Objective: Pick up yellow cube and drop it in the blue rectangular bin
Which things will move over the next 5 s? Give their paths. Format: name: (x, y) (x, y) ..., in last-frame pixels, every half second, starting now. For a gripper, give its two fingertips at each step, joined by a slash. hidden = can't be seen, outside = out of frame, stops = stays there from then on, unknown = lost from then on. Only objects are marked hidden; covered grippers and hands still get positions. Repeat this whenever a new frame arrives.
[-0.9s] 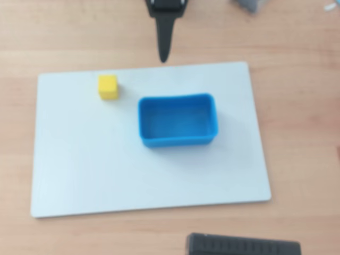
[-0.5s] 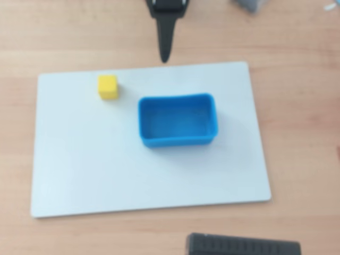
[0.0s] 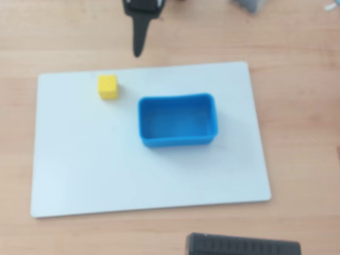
yellow cube: (108, 87) (108, 87) (108, 87) (108, 87) (108, 86) (108, 85) (119, 82) (151, 82) (165, 95) (174, 111) (187, 115)
gripper: (138, 58)/(138, 58) (108, 56)/(108, 56) (105, 70)/(105, 70) (107, 73)/(107, 89) (109, 82)/(108, 99) (109, 84)/(109, 95) (119, 82)/(118, 92) (150, 79)/(150, 89) (171, 93)/(173, 102) (177, 114)/(179, 123) (177, 111)/(179, 122)

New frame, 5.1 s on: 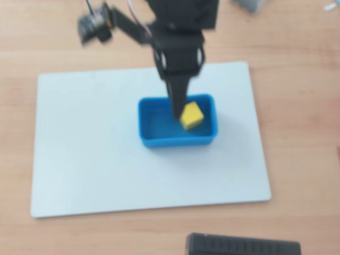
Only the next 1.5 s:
gripper: (175, 104)/(177, 114) (154, 62)/(154, 63) (155, 63)/(155, 63) (155, 66)/(155, 66)

